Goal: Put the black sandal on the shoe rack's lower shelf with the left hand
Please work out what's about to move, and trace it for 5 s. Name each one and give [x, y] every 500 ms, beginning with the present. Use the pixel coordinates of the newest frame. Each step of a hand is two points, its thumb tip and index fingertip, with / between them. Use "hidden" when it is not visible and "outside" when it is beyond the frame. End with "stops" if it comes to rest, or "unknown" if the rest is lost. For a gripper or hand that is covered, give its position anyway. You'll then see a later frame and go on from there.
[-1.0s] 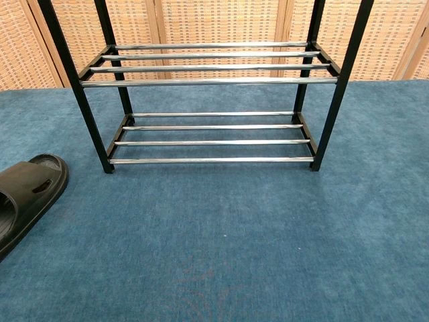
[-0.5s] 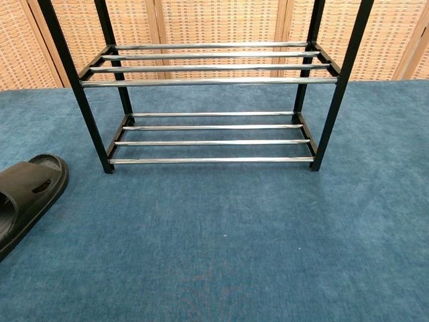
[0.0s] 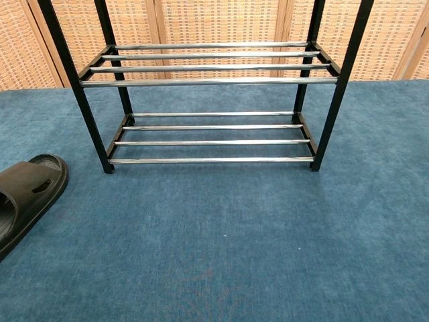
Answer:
black sandal: [16, 204] [16, 204] [13, 202] [14, 204] [9, 208] [13, 200] [43, 202] [99, 206] [132, 175] [149, 143] [154, 134]
left robot hand: outside [0, 235]/[3, 232] [0, 243]/[26, 248] [0, 247]/[33, 254] [0, 251]/[17, 264] [0, 254]/[14, 264] [13, 265]/[38, 275] [46, 271]/[93, 281] [86, 222]/[135, 234] [111, 178]/[160, 186] [120, 162]/[169, 169]

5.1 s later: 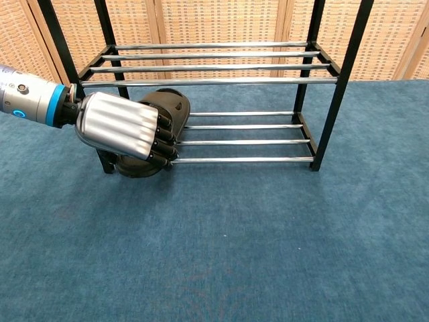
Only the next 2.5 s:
left robot hand: [121, 160]/[170, 166] [126, 156]/[174, 164] [125, 156]/[184, 169] [114, 164]/[181, 176] [66, 173]/[124, 168] [0, 127]/[0, 122]

